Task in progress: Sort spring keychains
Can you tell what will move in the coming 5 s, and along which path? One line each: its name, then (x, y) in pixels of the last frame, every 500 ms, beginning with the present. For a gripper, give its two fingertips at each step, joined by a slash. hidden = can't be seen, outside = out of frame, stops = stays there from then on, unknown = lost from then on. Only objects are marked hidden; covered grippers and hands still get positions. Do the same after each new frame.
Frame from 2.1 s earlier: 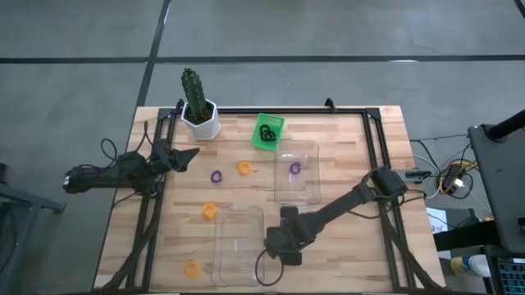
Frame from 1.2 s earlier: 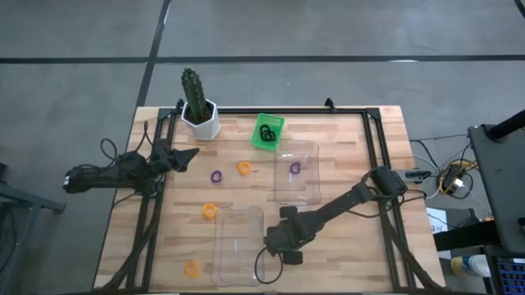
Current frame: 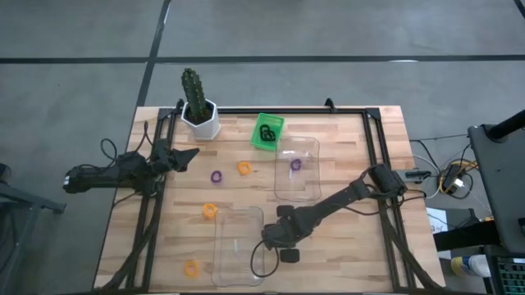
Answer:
robot's left gripper: (198, 150)/(198, 150) (198, 150)/(198, 150) (198, 150)/(198, 150) (198, 150)/(198, 150) (198, 150)/(198, 150) (198, 150)/(198, 150) (198, 150)/(198, 150) (198, 151)/(198, 151) (199, 152)/(199, 152) (204, 156)/(204, 156) (210, 169)/(211, 168)
robot's right gripper: (282, 240)/(281, 234) (286, 241)/(286, 240) (294, 243)/(294, 243) (293, 227)/(293, 227) (289, 184)/(290, 184) (295, 168)/(295, 168) (296, 170)/(296, 169) (292, 173)/(297, 166) (274, 168)/(278, 164) (269, 174)/(269, 174) (269, 180)/(269, 180)

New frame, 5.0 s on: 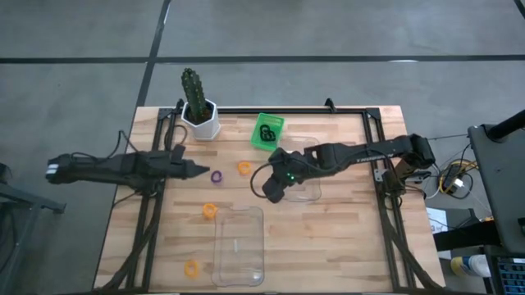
purple spring keychain: (217, 176) (217, 176) (217, 176) (217, 176) (219, 175) (226, 169) (235, 163) (249, 159) (271, 164) (282, 168) (288, 170)
robot's left gripper: (210, 169)/(210, 169) (208, 173)/(212, 175) (212, 171)/(216, 174) (214, 171)/(218, 174) (214, 173)/(219, 176) (219, 173)/(219, 173) (233, 156)/(233, 156) (246, 151)/(246, 151) (269, 154)/(269, 154) (286, 158)/(286, 158) (285, 160)/(285, 160)
robot's right gripper: (269, 181)/(269, 181) (267, 185)/(267, 185) (267, 187)/(267, 187) (267, 188)/(267, 188) (267, 188)/(267, 188) (266, 188)/(266, 188) (270, 180)/(270, 180) (282, 171)/(282, 171) (292, 168)/(292, 168) (305, 161)/(305, 161) (306, 161)/(306, 161)

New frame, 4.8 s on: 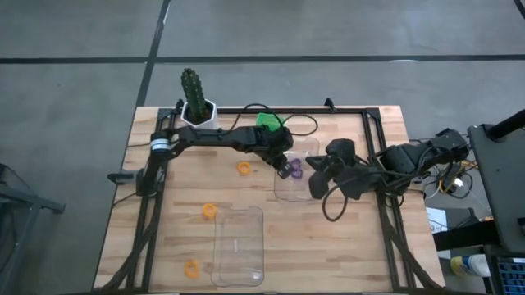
robot's left gripper: (286, 161)/(286, 161) (286, 159)/(286, 159) (290, 162)/(291, 165) (278, 160)/(279, 163) (255, 160)/(257, 163) (238, 164)/(240, 166) (239, 158)/(244, 162) (238, 158)/(245, 164) (239, 160)/(246, 165) (241, 161)/(242, 161) (241, 158)/(242, 159)

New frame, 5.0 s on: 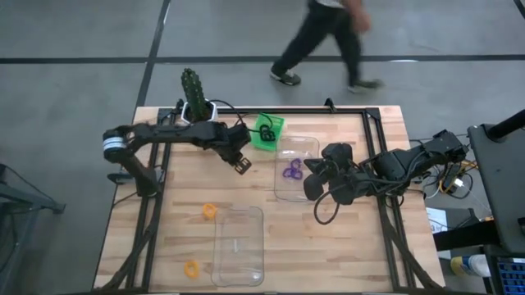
orange spring keychain: (244, 165) (233, 188) (225, 219) hidden hidden hidden (243, 232) stops
robot's left gripper: (241, 158)/(242, 159) (235, 181)/(235, 181) (229, 210)/(229, 210) (236, 221)/(236, 221) (239, 228)/(239, 229) (243, 232)/(243, 237) (233, 222)/(234, 229) (206, 193)/(209, 200) (198, 199)/(202, 205) (203, 204)/(207, 208) (203, 205)/(208, 208)

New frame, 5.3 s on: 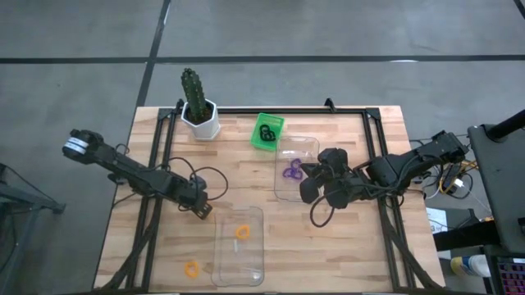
orange spring keychain: (207, 211) (213, 203) (220, 195) (229, 204) (235, 230) (240, 235) stops
robot's left gripper: (203, 204)/(207, 207) (204, 203)/(204, 203) (211, 186)/(211, 186) (224, 202)/(224, 202) (235, 225)/(235, 225) (238, 231)/(238, 231) (244, 230)/(244, 236) (215, 222)/(216, 228) (184, 244)/(183, 251) (190, 253)/(189, 260) (193, 264)/(191, 270)

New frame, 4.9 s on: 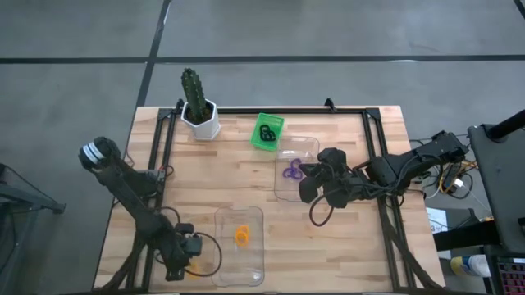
orange spring keychain: (191, 269) (191, 269) (191, 269) (196, 254) (200, 239) (214, 227) (236, 233) (240, 244) stops
robot's left gripper: (191, 263)/(190, 269) (195, 263)/(194, 270) (195, 257)/(194, 263) (194, 257)/(194, 257) (185, 242)/(185, 242) (211, 218)/(211, 218) (233, 228)/(233, 228) (238, 240)/(238, 241) (244, 235)/(243, 241) (240, 220)/(239, 228) (221, 189)/(218, 196)
robot's right gripper: (300, 166)/(300, 166) (300, 167)/(300, 167) (300, 167)/(300, 167) (299, 166)/(299, 166) (299, 166)/(299, 166) (299, 164)/(299, 164) (298, 164)/(298, 164) (296, 167)/(296, 167) (295, 167)/(295, 167) (292, 176)/(292, 176) (287, 189)/(287, 189)

